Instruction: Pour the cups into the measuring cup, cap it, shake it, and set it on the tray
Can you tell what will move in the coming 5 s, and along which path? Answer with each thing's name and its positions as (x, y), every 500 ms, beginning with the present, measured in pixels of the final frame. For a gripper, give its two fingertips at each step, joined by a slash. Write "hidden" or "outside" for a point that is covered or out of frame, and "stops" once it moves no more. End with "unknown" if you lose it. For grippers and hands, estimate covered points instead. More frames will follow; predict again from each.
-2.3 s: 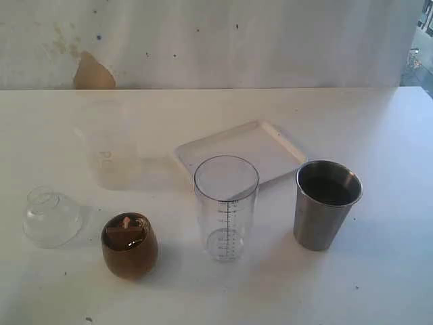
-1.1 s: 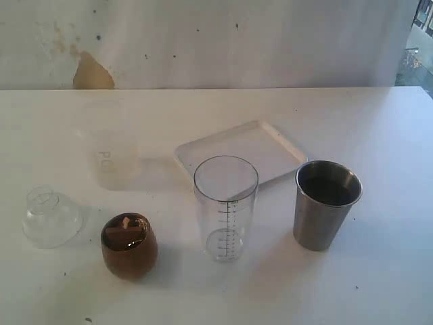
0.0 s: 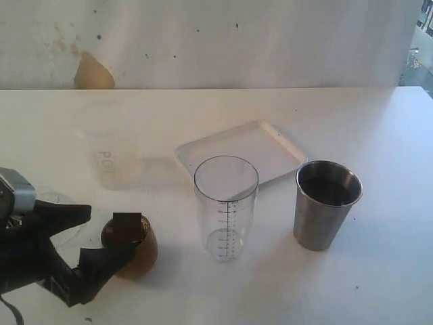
brown wooden cup: (129, 245) (129, 245) (129, 245) (131, 242) (132, 235) (137, 221) (142, 213) (142, 214) (137, 211) (135, 204) (137, 196)
brown pieces and gold coins: (126, 234) (126, 234) (126, 234) (127, 231) (128, 223) (133, 209) (138, 201) (138, 202) (133, 198) (131, 191) (133, 183)
robot's left gripper: (97, 211)/(138, 250) (115, 226)/(152, 267) (129, 223)/(162, 268) (139, 212)/(171, 256) (146, 213)/(169, 246) (156, 185)/(178, 217) (161, 192)/(184, 223) (154, 188)/(183, 230) (136, 181)/(165, 220) (147, 181)/(175, 219) (156, 180)/(179, 214)

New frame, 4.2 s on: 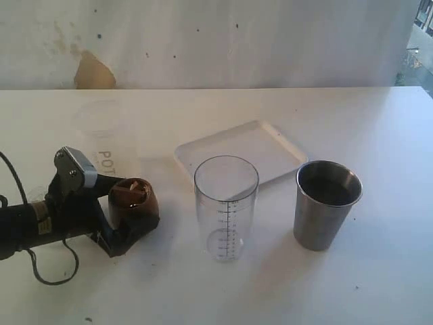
brown wooden cup: (133, 209) (136, 201) (138, 193) (140, 185) (155, 138) (181, 110) (204, 116) (211, 118) (219, 116) (217, 114) (212, 116)
brown pieces and gold coins: (129, 196) (131, 188) (134, 180) (136, 173) (151, 126) (179, 98) (205, 107) (213, 114) (222, 115) (221, 114) (216, 116)
robot's left gripper: (138, 181)/(168, 219) (152, 178)/(179, 216) (160, 185)/(179, 215) (164, 170)/(182, 202) (172, 123)/(194, 158) (208, 85)/(234, 120) (227, 94)/(244, 140) (235, 87)/(250, 137) (250, 85)/(261, 139) (242, 81)/(252, 136) (239, 88)/(243, 143)

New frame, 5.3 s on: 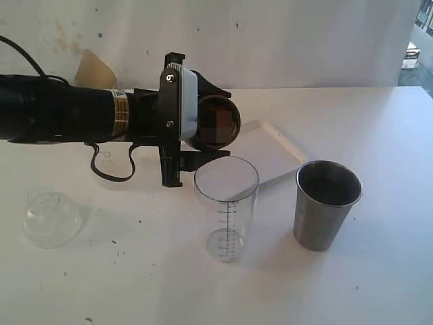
brown wooden cup: (212, 123) (216, 119) (219, 122) (220, 120) (221, 116) (227, 122) (223, 129) (220, 127) (224, 125) stops
brown pieces and gold coins: (216, 123) (219, 121) (222, 124) (223, 124) (224, 121) (230, 129) (230, 139) (228, 140) (232, 140) (235, 143) (235, 146)
robot's left gripper: (241, 91)/(241, 147) (247, 87)/(245, 144) (249, 89)/(246, 146) (252, 93)/(243, 148) (254, 73)/(245, 132) (253, 82)/(243, 140) (260, 92)/(241, 145) (255, 93)/(234, 142) (258, 87)/(236, 137) (260, 91)/(235, 138) (262, 92)/(237, 139)

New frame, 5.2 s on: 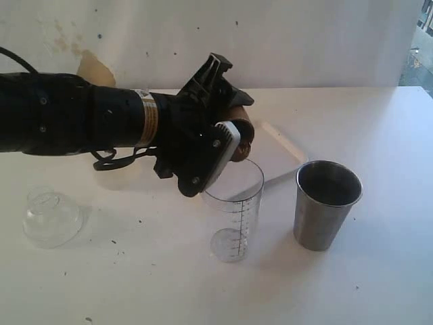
brown wooden cup: (225, 125) (227, 131) (222, 131) (228, 133) (228, 130) (228, 130) (228, 133) (233, 132) (253, 123) (244, 126) (241, 130)
brown pieces and gold coins: (235, 148) (241, 162) (227, 238) (227, 238) (227, 238) (227, 238) (229, 239) stops
robot's left gripper: (262, 94)/(237, 140) (266, 101)/(239, 146) (262, 102)/(233, 144) (267, 102)/(238, 145) (271, 98)/(239, 137) (276, 107)/(239, 141) (272, 111)/(233, 139) (274, 112)/(234, 139) (290, 81)/(271, 137) (290, 99)/(253, 134) (287, 108)/(246, 137)

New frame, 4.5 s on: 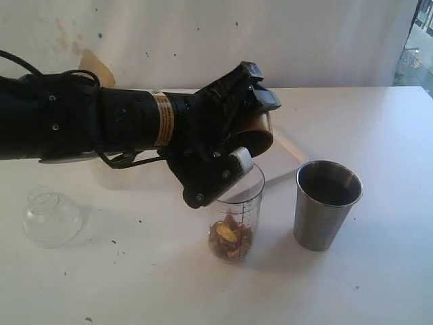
brown wooden cup: (244, 126) (241, 130) (238, 133) (236, 144) (238, 150) (242, 139) (189, 48) hidden hidden hidden (13, 149)
robot's left gripper: (290, 98)/(254, 135) (287, 107)/(247, 135) (287, 117)/(244, 142) (278, 132)/(235, 154) (288, 126)/(247, 154) (286, 121)/(247, 153) (209, 3)/(243, 60) outside outside/(3, 55) outside/(32, 104) (14, 143)/(55, 138)

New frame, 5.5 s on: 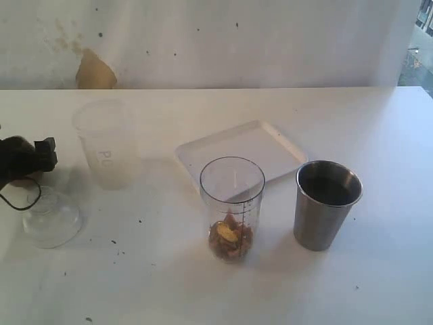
brown wooden cup: (18, 161) (28, 161) (25, 163) stops
clear domed lid: (52, 218) (52, 218) (52, 218) (52, 218) (52, 218) (52, 218) (52, 218) (52, 218) (57, 219) (85, 224) (102, 223)
robot's left gripper: (15, 141)/(65, 138) (11, 137)/(66, 133) outside/(51, 102) outside/(28, 90) outside/(15, 67) outside/(22, 115) (4, 186)/(69, 184) (29, 202)/(90, 204) (47, 200)/(76, 202) (65, 207)/(94, 212) (96, 208)/(123, 216)

